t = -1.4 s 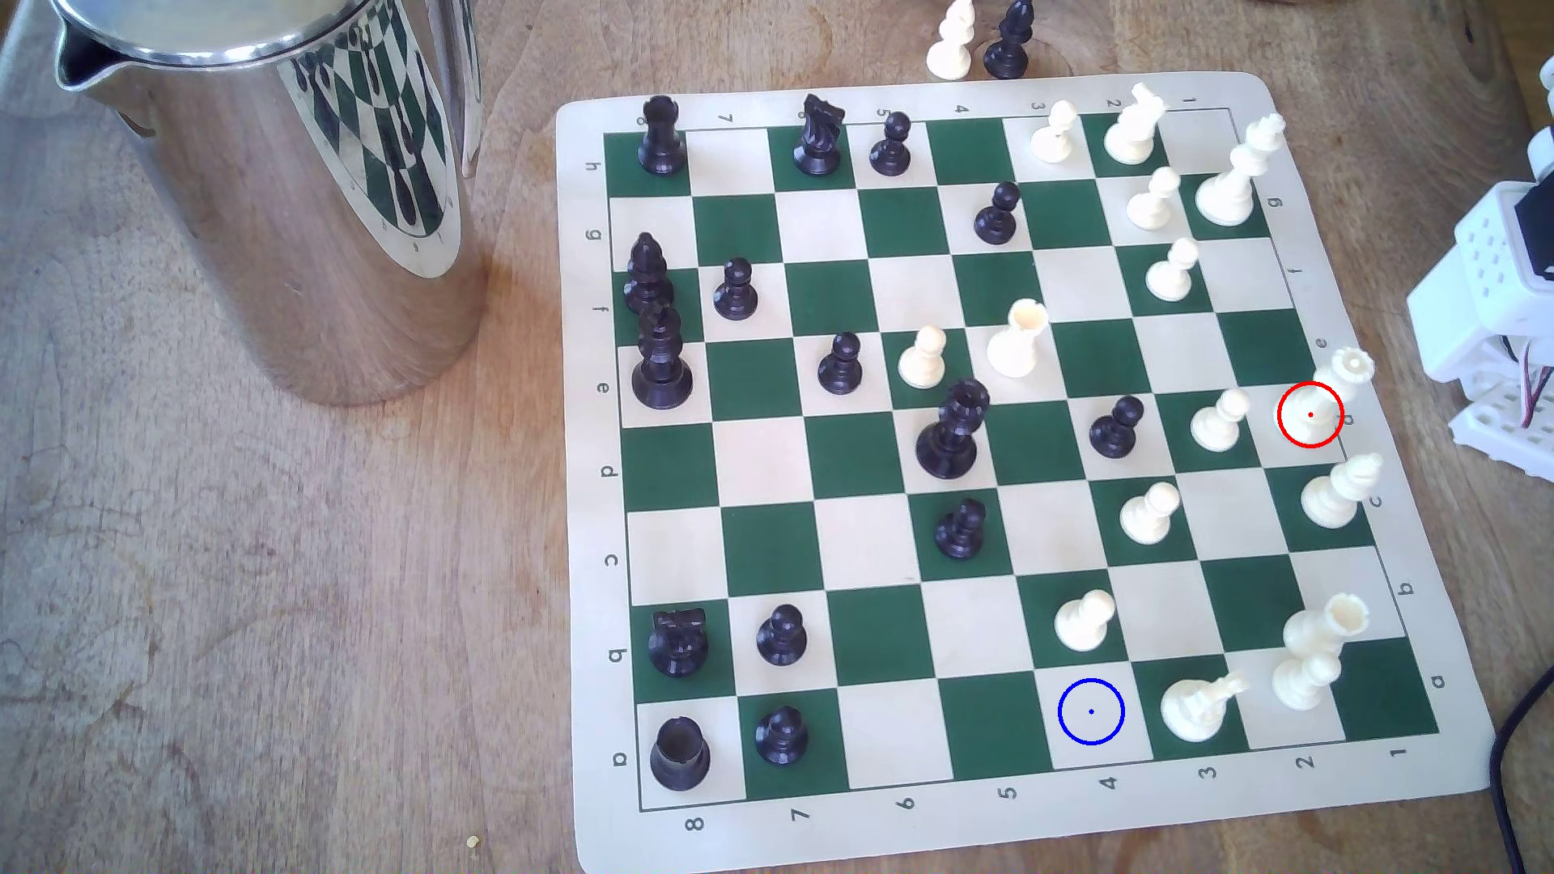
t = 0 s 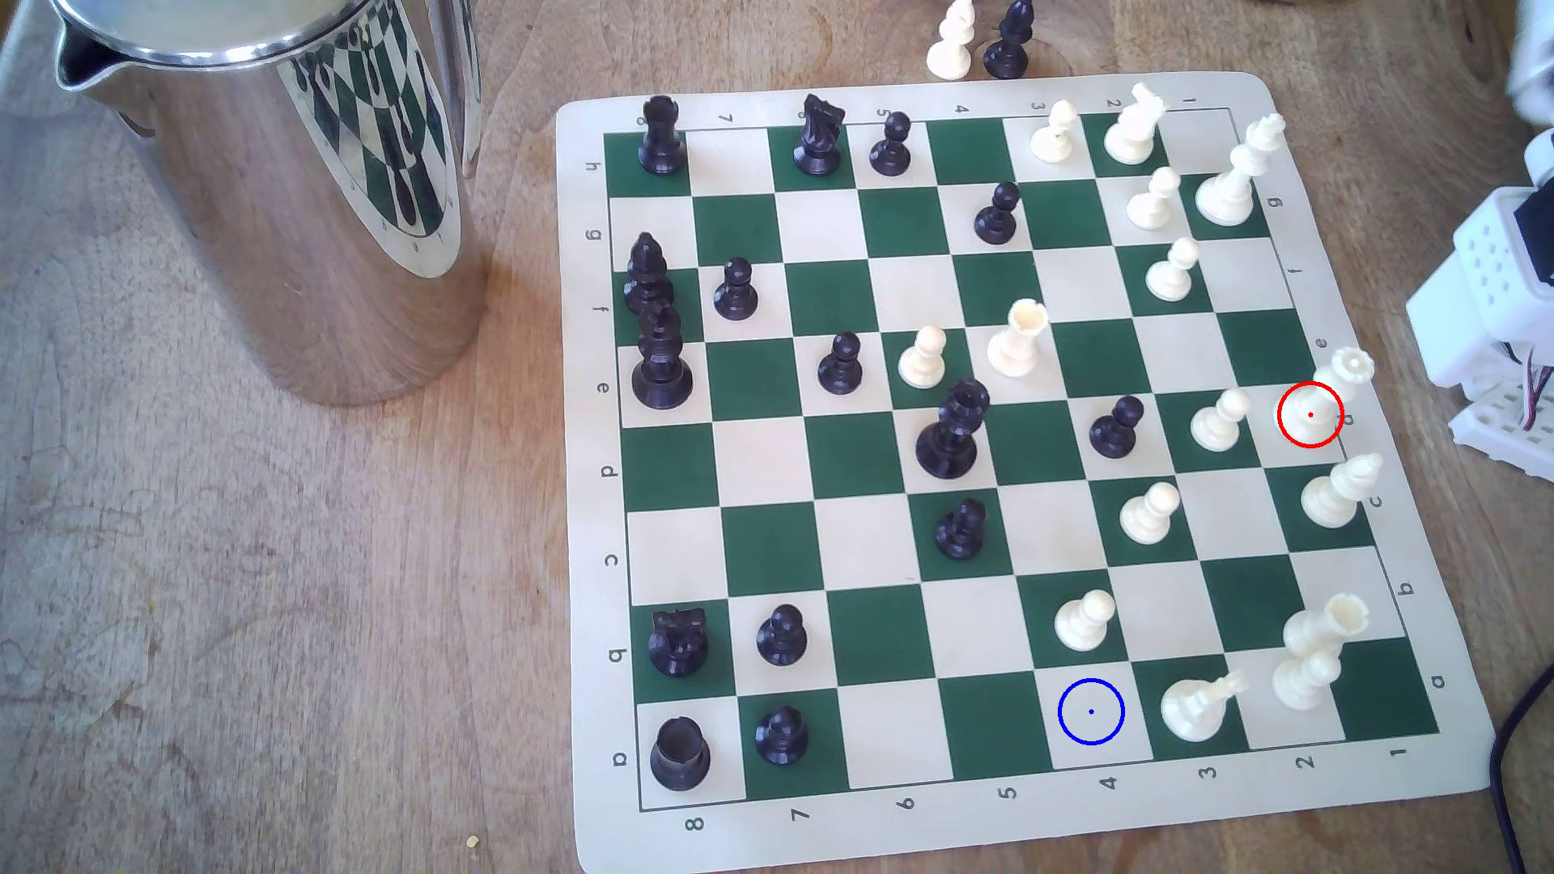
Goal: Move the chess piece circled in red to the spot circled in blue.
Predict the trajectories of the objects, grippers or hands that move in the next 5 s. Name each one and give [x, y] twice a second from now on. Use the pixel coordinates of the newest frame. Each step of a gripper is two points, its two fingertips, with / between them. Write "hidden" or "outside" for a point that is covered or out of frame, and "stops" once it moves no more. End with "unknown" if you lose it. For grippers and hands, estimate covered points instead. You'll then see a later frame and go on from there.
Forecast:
white chess queen: [1323, 398] [1323, 398] [1323, 398] [1323, 398] [1323, 398] [1323, 398] [1323, 398] [1323, 398] [1327, 389] [1344, 345] [1322, 370]
gripper: outside [1252, 111]/[1252, 110] [1403, 217]/[1393, 175] [1383, 307]/[1386, 253] [1383, 328]/[1383, 277] [1357, 366]/[1352, 320] [1341, 383]/[1335, 341] [1347, 394]/[1341, 354] [1341, 396]/[1338, 379] [1353, 389]/[1351, 373] [1363, 335]/[1358, 317]

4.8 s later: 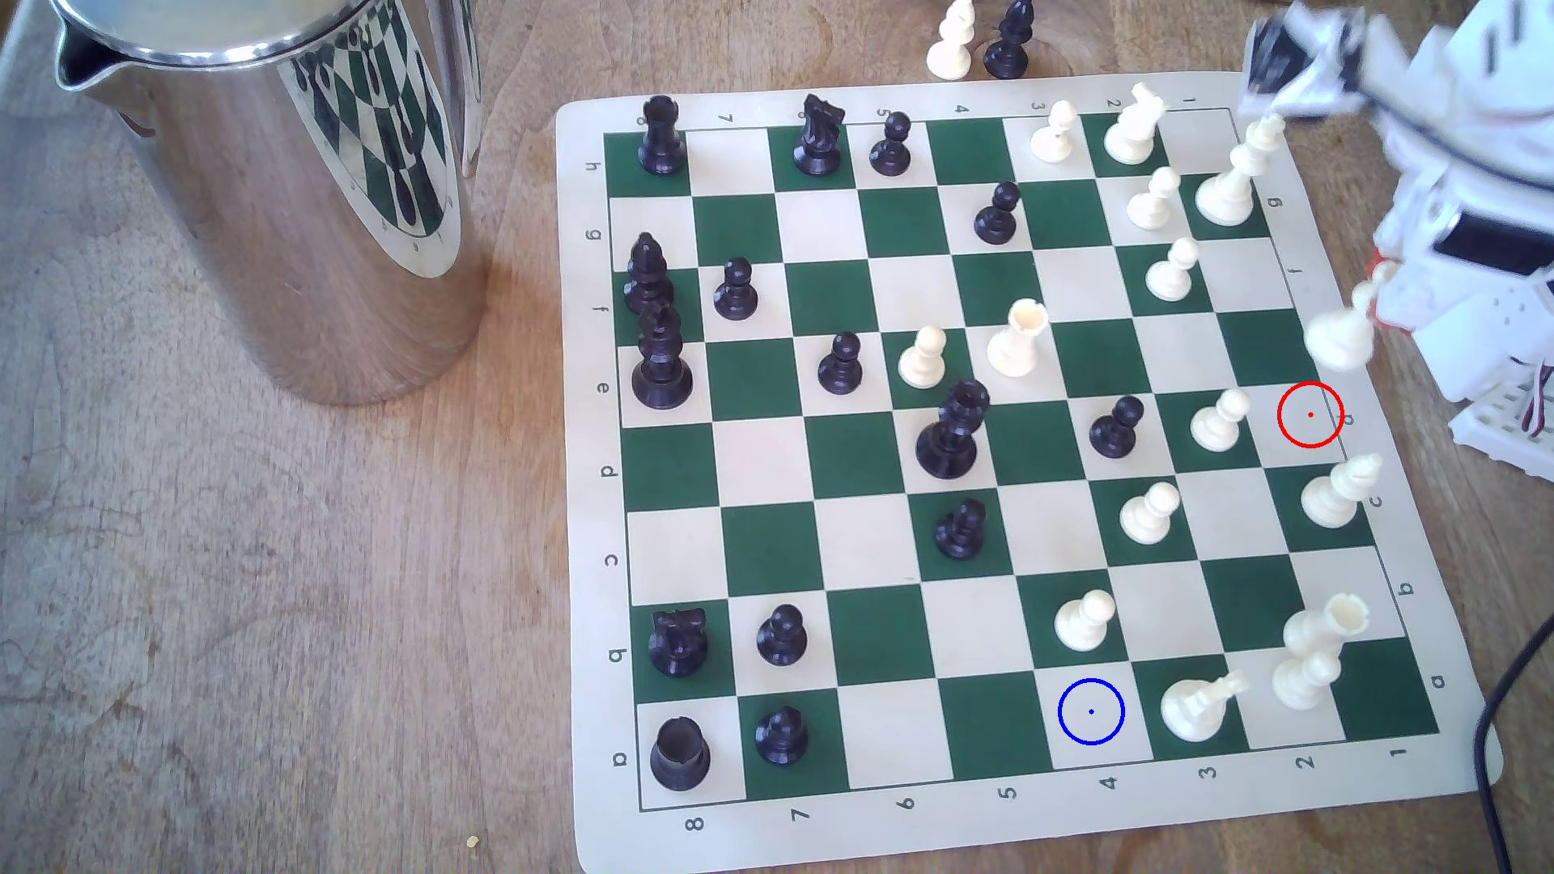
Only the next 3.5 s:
white chess queen: [1355, 318] [1272, 447] [1160, 580] [1117, 655] [1107, 695] stops
gripper: [1384, 319]/[1382, 302] [1307, 466]/[1299, 447] [1185, 601]/[1176, 581] [1150, 664]/[1142, 644] [1146, 688]/[1137, 668] [1131, 700]/[1122, 681] [1131, 700]/[1121, 676] [1144, 681]/[1123, 631]

